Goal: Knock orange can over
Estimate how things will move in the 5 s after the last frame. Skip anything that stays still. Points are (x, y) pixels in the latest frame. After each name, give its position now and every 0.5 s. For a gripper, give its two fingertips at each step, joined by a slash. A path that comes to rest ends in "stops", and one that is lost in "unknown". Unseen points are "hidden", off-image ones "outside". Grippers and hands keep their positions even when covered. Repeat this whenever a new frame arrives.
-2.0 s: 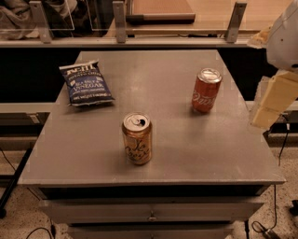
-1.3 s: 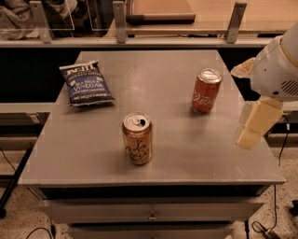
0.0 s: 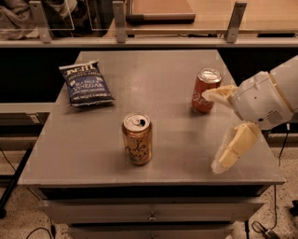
orange LaCroix can: (138, 139) (138, 139) (138, 139) (138, 139) (138, 139) (138, 139) (138, 139) (137, 139) (133, 139) (129, 139) (129, 139)
robot gripper: (203, 95)/(216, 170) (192, 96)/(205, 172) (181, 97)/(195, 173) (168, 100)/(182, 175) (155, 104)/(167, 177) (147, 107)/(154, 180) (142, 109)/(140, 183) (138, 111)/(129, 180) (131, 115)/(122, 167) (125, 119)/(114, 153) (123, 120)/(112, 149)

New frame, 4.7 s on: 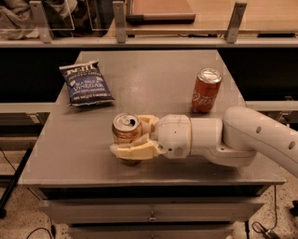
orange LaCroix can: (128, 139) (129, 139) (129, 139) (123, 127) (115, 114) (104, 105) (94, 96) (95, 97) (98, 96) (101, 95) (107, 96)
robot gripper: (123, 120)/(112, 149) (123, 121)/(112, 149) (124, 121)/(113, 149) (117, 110)/(108, 142) (107, 97)/(101, 135) (94, 87)/(92, 127) (83, 79)/(82, 119) (84, 80)/(84, 119) (86, 81)/(90, 119) (89, 81)/(98, 117) (94, 84)/(106, 118)

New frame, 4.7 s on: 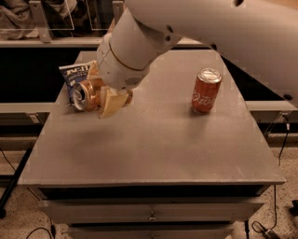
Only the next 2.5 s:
orange LaCroix can: (102, 94) (110, 98) (118, 105) (120, 108) (122, 111) (123, 113)
robot gripper: (89, 81)/(100, 117) (97, 86)/(110, 120) (105, 93)/(120, 125) (107, 96)/(122, 127) (110, 99)/(125, 129) (111, 101)/(126, 131)

